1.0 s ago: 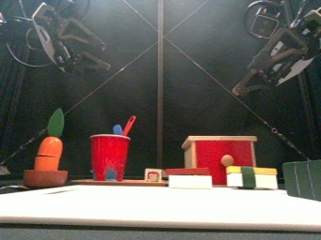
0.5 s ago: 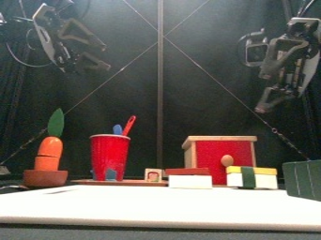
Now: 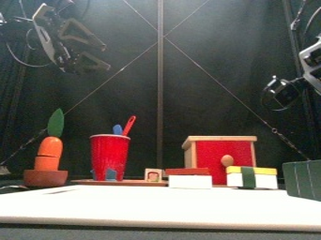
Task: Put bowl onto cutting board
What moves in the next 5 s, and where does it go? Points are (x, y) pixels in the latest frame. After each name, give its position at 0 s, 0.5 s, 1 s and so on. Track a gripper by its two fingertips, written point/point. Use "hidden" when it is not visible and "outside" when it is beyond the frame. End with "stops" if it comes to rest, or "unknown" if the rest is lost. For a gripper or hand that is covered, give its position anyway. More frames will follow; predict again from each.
stainless steel bowl: hidden hidden hidden (319, 175) (312, 118) (269, 84) (202, 107) (168, 148) (130, 153) (119, 169) (121, 170)
left gripper: (104, 49)/(109, 68) (103, 51)/(108, 70) (103, 51)/(108, 70) (103, 51)/(108, 70) (103, 51)/(108, 70) (103, 51)/(108, 70) (100, 56)/(105, 74) (99, 54)/(105, 73) (100, 53)/(105, 72) (96, 53)/(102, 72) (95, 52)/(101, 72)
right gripper: (319, 129)/(319, 140) (319, 152)/(319, 157) (319, 166)/(319, 168) (319, 167)/(319, 168) (319, 111)/(319, 112) (306, 76)/(311, 77) (240, 102)/(245, 103) (193, 137)/(198, 138) (153, 145)/(158, 145) (143, 158)/(148, 158) (133, 159)/(155, 162)

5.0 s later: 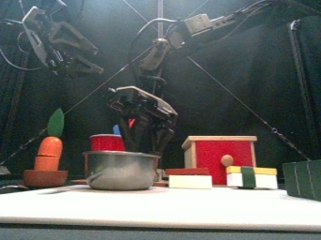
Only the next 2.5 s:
left gripper: (95, 52)/(101, 72) (96, 51)/(102, 71) (98, 48)/(103, 69) (99, 46)/(104, 67) stops
right gripper: (133, 159)/(155, 162) (153, 124)/(170, 132) (178, 97)/(188, 113) (196, 70)/(195, 94) (204, 72)/(203, 100) (210, 66)/(203, 90)

